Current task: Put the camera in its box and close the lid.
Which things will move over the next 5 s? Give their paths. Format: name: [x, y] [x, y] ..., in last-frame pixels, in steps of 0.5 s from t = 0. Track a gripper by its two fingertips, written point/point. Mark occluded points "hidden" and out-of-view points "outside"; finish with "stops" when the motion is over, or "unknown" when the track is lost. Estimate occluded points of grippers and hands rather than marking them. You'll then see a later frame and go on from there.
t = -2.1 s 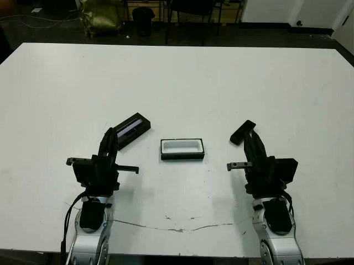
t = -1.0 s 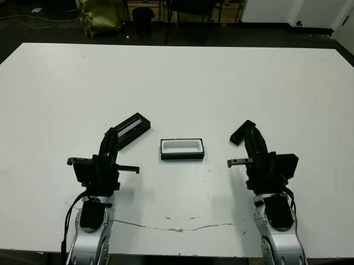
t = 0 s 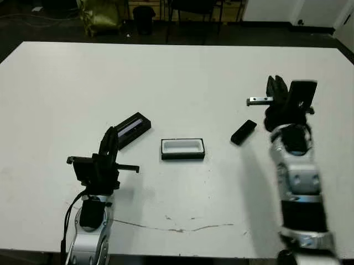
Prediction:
small black camera: [243, 132] [243, 132] [243, 132] [243, 132] [243, 132] [243, 132] [243, 132] [244, 133] [243, 136] [241, 140] [240, 145]
right gripper: [270, 76]/[277, 75] [280, 53]/[285, 48] [264, 76]/[267, 71] [246, 91]/[248, 86] [239, 109]/[241, 103] [235, 115]/[238, 110] [241, 117]/[243, 112] [246, 119]/[248, 114] [246, 123]/[248, 118] [244, 127]/[245, 122] [247, 135]/[247, 130]

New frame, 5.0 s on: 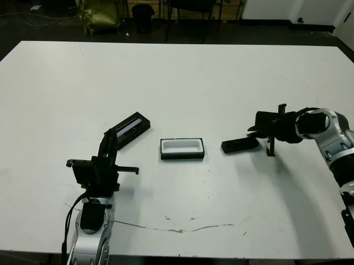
small black camera: [240, 145] [241, 150] [240, 152] [238, 156] stops
right gripper: [247, 135]/[247, 130] [250, 144]/[250, 139] [252, 150]/[252, 145] [250, 158]/[249, 153] [247, 158]/[247, 153] [253, 141]/[256, 134] [258, 123]/[264, 115] [249, 141]/[258, 128] [241, 161]/[258, 130] [238, 164]/[259, 131] [233, 172]/[252, 141]

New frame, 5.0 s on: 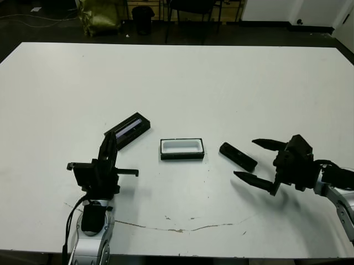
small black camera: [238, 157] [238, 157] [238, 157] [237, 158] [234, 158] [237, 148] [230, 119] [210, 113] [195, 124] [193, 131] [191, 138]
right gripper: [233, 172]/[252, 141] [233, 174]/[250, 145] [231, 175]/[248, 147] [229, 173]/[243, 152] [231, 169]/[239, 157] [236, 157]/[244, 146] [231, 128]/[238, 116] [214, 123]/[217, 108] [202, 133]/[201, 118] [200, 139]/[198, 124] [198, 145]/[196, 131]

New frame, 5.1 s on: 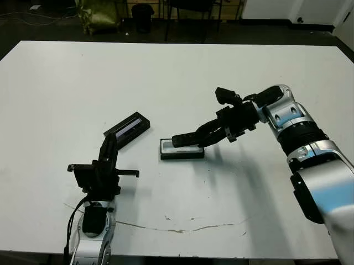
small black camera: [190, 139] [188, 141] [186, 143] [182, 145] stops
right gripper: [198, 146]/[195, 132] [195, 148]/[193, 133] [193, 149]/[191, 135] [190, 151]/[188, 136] [188, 151]/[186, 137] [187, 151]/[184, 137] [188, 155]/[184, 133] [190, 158]/[185, 130] [185, 134]/[189, 101] [185, 110]/[198, 90] [184, 112]/[189, 104]

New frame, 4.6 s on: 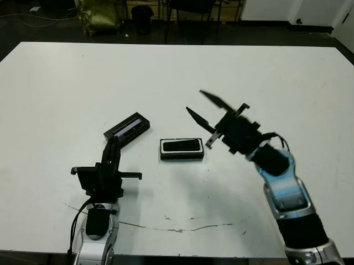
left gripper: [113, 136]/[117, 136] [113, 136]/[117, 136] [113, 136]/[117, 136] [113, 136]/[117, 136] [112, 136]/[117, 136] [112, 136]/[117, 136] [112, 136]/[116, 136] [102, 127]/[107, 127] [96, 105]/[110, 116] [97, 98]/[118, 116] [101, 103]/[123, 121]
right gripper: [186, 107]/[200, 90] [184, 113]/[187, 108] [182, 120]/[185, 115] [186, 131]/[189, 127] [190, 142]/[193, 138] [205, 144]/[208, 139] [232, 123]/[237, 119] [267, 120]/[273, 118] [275, 129]/[281, 128] [269, 133]/[274, 132] [267, 136]/[272, 135]

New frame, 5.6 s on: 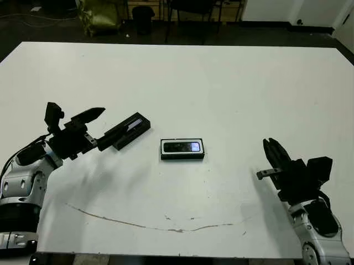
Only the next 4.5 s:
left gripper: [105, 109]/[128, 126] [107, 112]/[130, 130] [108, 114]/[132, 131] [110, 116]/[133, 130] [110, 115]/[134, 129] [110, 117]/[134, 131] [111, 118]/[135, 132] [113, 116]/[136, 132] stops
right gripper: [264, 139]/[270, 138] [265, 141]/[270, 140] [265, 142]/[271, 141] [265, 143]/[272, 142] [265, 144]/[270, 142] [265, 144]/[271, 144] stops

